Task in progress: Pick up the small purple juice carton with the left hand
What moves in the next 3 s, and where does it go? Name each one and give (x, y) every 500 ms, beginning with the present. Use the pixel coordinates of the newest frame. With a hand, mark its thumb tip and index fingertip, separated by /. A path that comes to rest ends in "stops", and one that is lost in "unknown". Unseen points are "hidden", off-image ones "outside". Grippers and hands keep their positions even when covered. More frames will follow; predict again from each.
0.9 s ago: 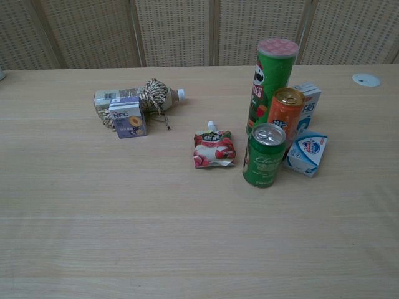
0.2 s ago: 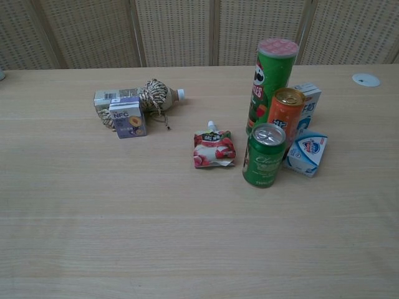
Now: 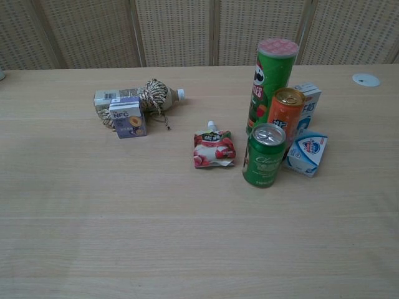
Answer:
small purple juice carton: (128, 117) (128, 117) (128, 117) (128, 119) (126, 126) (117, 105) (93, 1)
bundle of braided rope: (135, 106) (135, 106) (135, 106) (134, 108) (133, 117) stops
left robot hand: outside (52, 91)/(67, 54) (114, 111)/(127, 78) (126, 125)/(139, 92) (128, 131)/(137, 106) (121, 107)/(130, 90) outside

